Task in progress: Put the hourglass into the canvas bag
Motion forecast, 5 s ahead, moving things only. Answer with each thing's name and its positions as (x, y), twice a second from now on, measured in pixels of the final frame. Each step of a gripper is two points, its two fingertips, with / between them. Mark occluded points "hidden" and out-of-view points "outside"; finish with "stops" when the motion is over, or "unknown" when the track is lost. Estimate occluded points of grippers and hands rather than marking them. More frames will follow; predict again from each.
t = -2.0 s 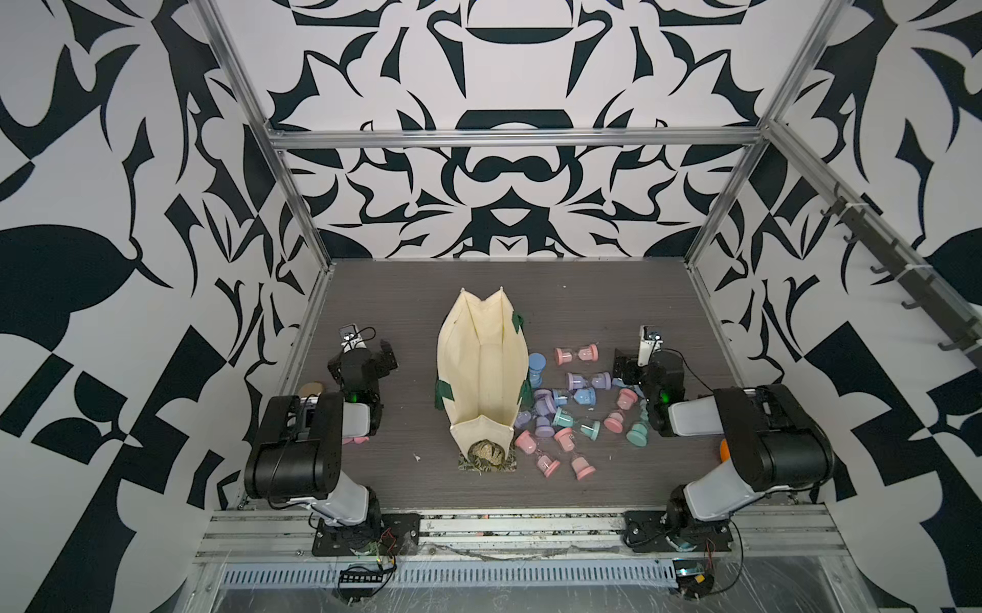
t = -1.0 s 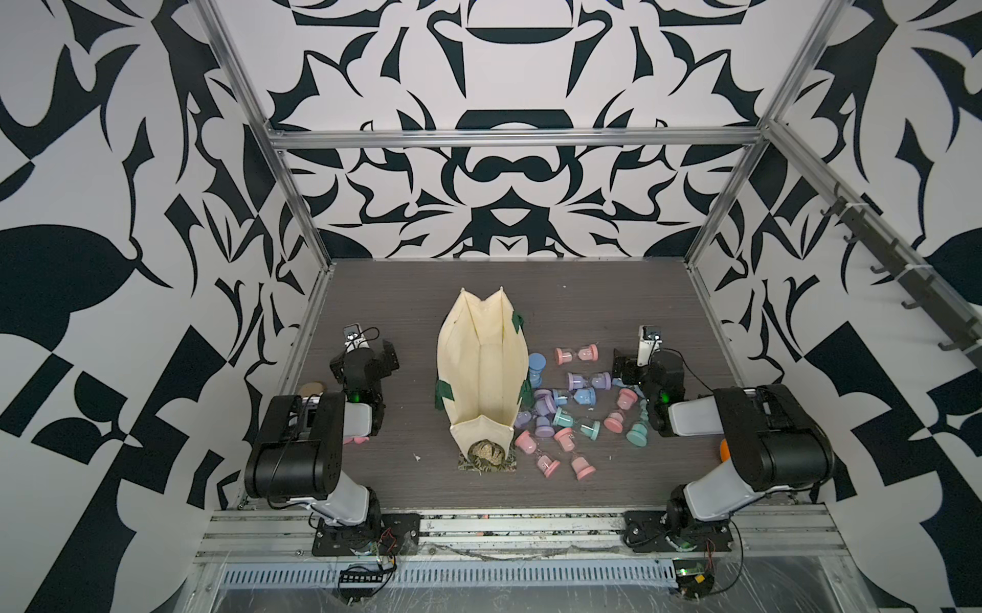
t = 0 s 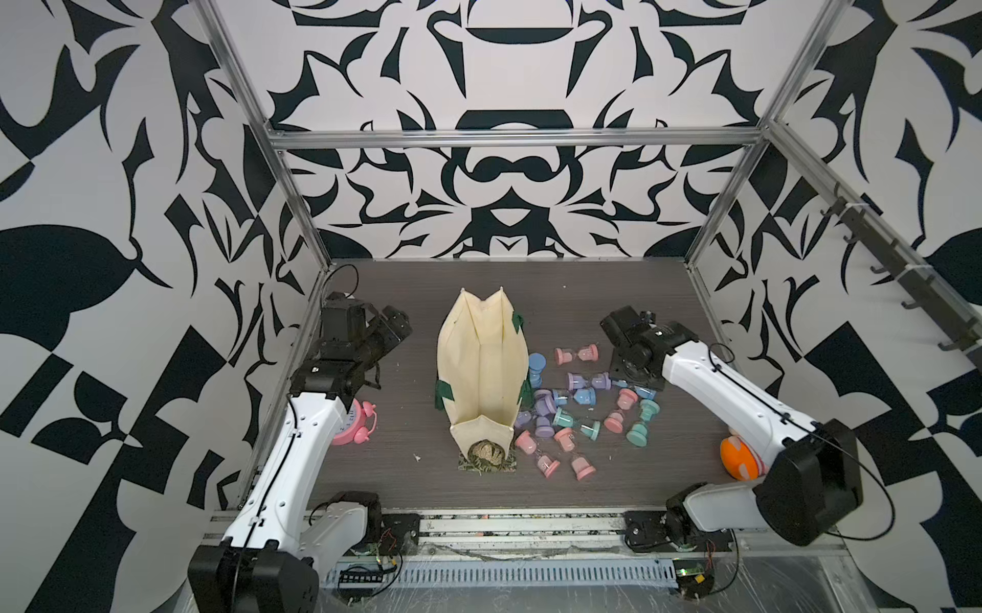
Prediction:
green hourglass: (643, 423) (643, 423) (644, 424) (645, 423) hidden hidden hidden hidden (494, 398) stops
left gripper: (399, 313)/(410, 329) (412, 320)/(421, 335) (420, 326)/(429, 338) (436, 335)/(442, 345) (443, 345)/(446, 351) stops
right gripper: (611, 372)/(638, 382) (629, 409)/(656, 421) (628, 419)/(656, 429) (632, 420)/(655, 428) (624, 393)/(644, 401) (522, 376)/(541, 381) (464, 396)/(484, 395) (480, 397)/(502, 395) (475, 384)/(505, 383) (563, 350)/(591, 356) (542, 365)/(566, 369)

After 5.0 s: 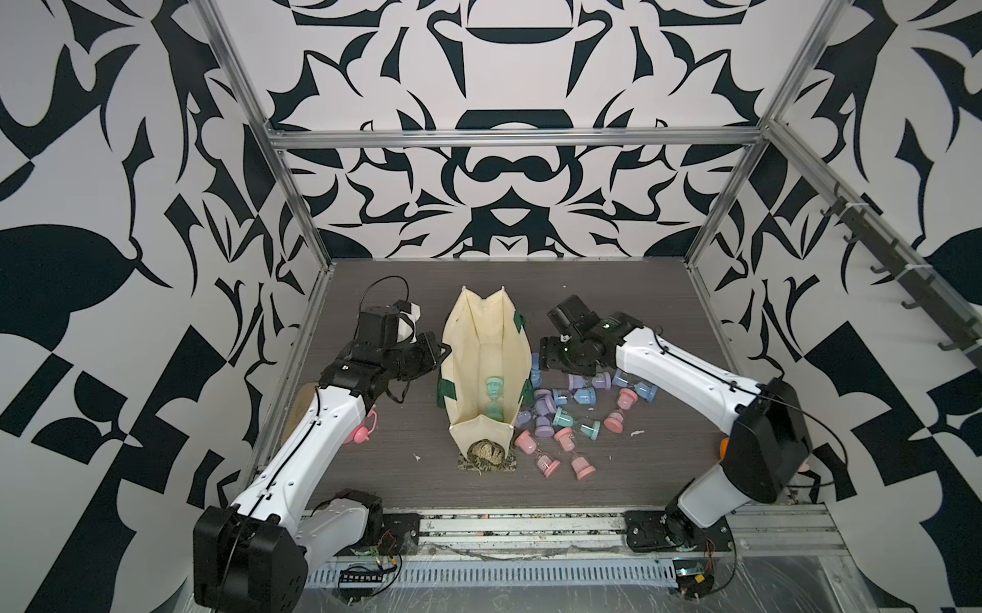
blue hourglass: (535, 369) (534, 369) (537, 369) (545, 371) (569, 337) (503, 344) (495, 374) (496, 391) (498, 374) stops
right gripper: (542, 365)/(566, 369) (525, 362)/(551, 366) (529, 366)/(548, 368) (534, 368)/(554, 369) (568, 336)/(585, 342) (503, 348)/(521, 352) (485, 375)/(505, 374) (478, 387)/(506, 382) (530, 355)/(557, 358) (589, 375)/(616, 382) (610, 388)/(639, 397)

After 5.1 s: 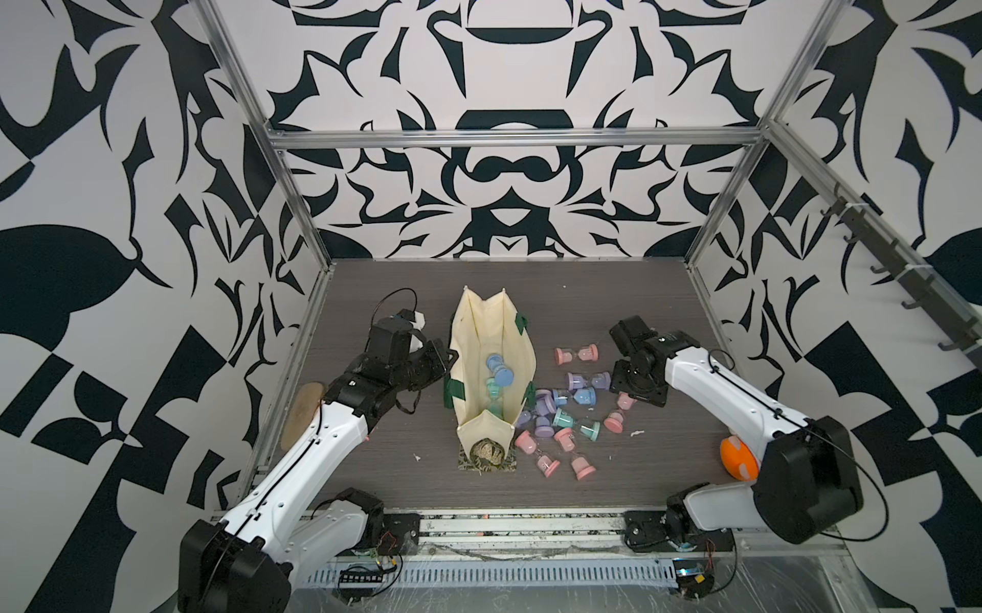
pink hourglass: (574, 454) (574, 454) (574, 454) (574, 454) (576, 455) (572, 413) (566, 356) hidden hidden hidden (488, 411)
right gripper: (612, 389)/(641, 398) (604, 417)/(634, 424) (579, 451)/(608, 446) (565, 466)/(593, 456) (565, 464)/(589, 455) (563, 429)/(584, 423) (547, 385)/(567, 382) (492, 394)/(512, 389) (480, 413)/(501, 407) (489, 405)/(512, 398) (509, 399)/(535, 390)

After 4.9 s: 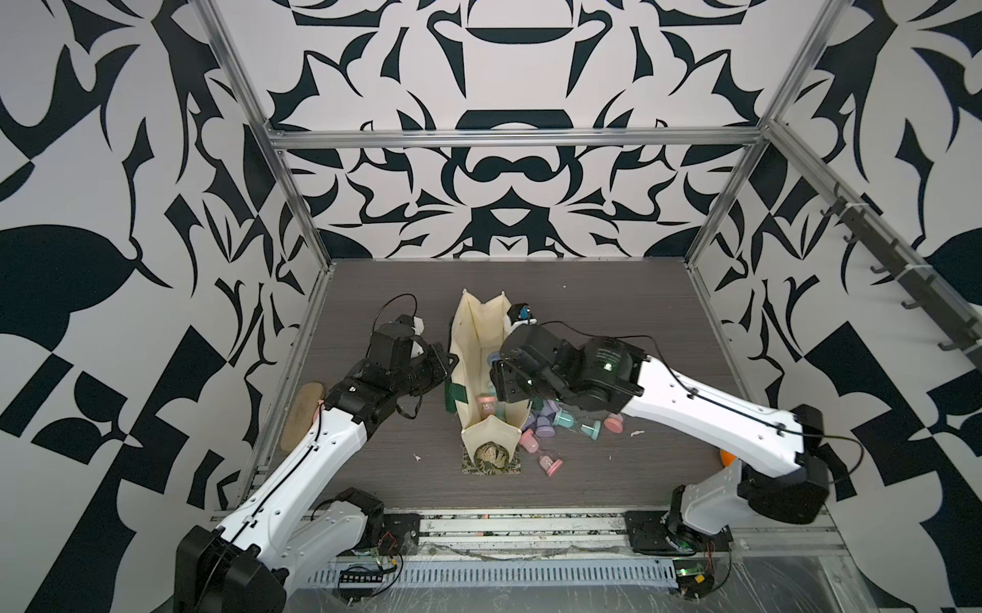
pink hourglass: (540, 454) (540, 454) (540, 454) hidden hidden hidden hidden (580, 389) (570, 357) (534, 334) (502, 328)
right gripper: (497, 392)/(523, 385) (558, 426)/(583, 414) (558, 475)/(578, 457) (544, 478)/(561, 458) (539, 476)/(554, 457) (540, 473)/(552, 457) (542, 471)/(554, 455) (569, 438)/(584, 426) (565, 399)/(583, 391) (532, 376)/(550, 371) (497, 372)/(516, 368)

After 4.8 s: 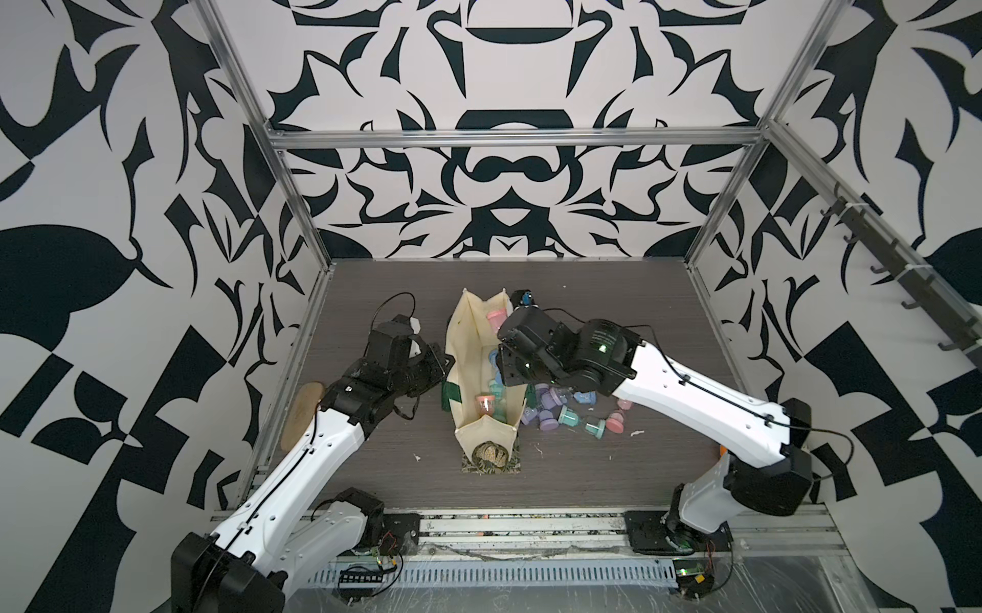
pink hourglass: (502, 328) hidden (489, 380) stops
pink hourglass: (620, 411) (620, 411) (620, 411) (620, 411) (620, 411) (620, 411) (620, 411) (620, 411) (619, 411) (621, 410) (600, 370)
right gripper: (502, 369)/(520, 365) (492, 375)/(511, 373) (483, 379)/(507, 378) (473, 374)/(501, 374) (515, 363)/(543, 365) (576, 367)/(604, 373) (594, 392)/(624, 400) (599, 406)/(630, 415) (604, 409)/(629, 417) (609, 409)/(631, 417) (589, 388)/(610, 394)

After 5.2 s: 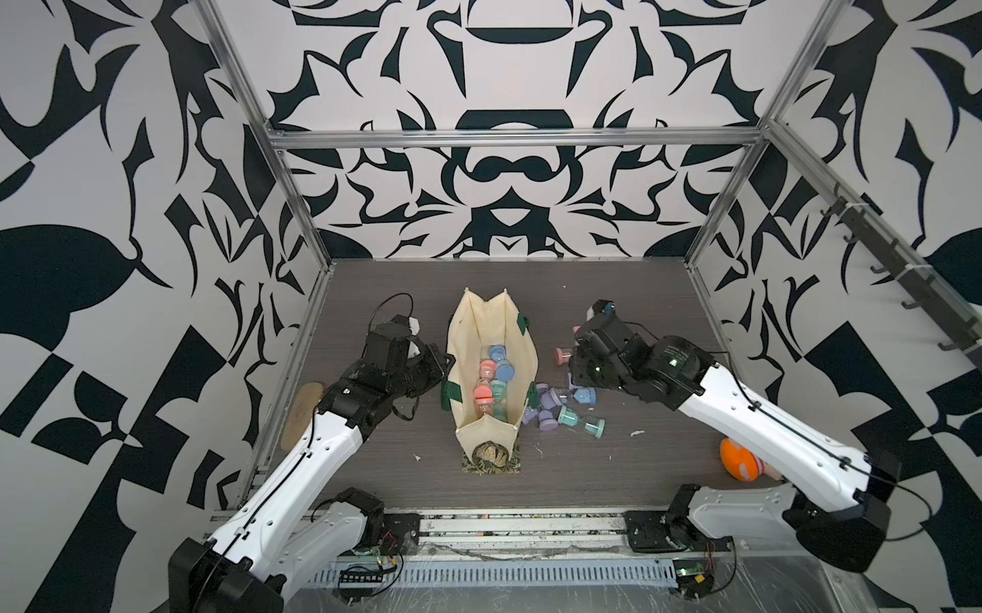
pink hourglass: (585, 343) hidden hidden hidden hidden (479, 394) stops
right gripper: (574, 372)/(594, 379) (491, 385)/(511, 388) (468, 402)/(488, 400) (469, 415)/(489, 412) (466, 412)/(496, 411) (493, 380)/(520, 383) (575, 368)/(602, 374) (611, 373)/(638, 382) (613, 375)/(642, 382) (618, 377)/(647, 378) (623, 379)/(648, 379)

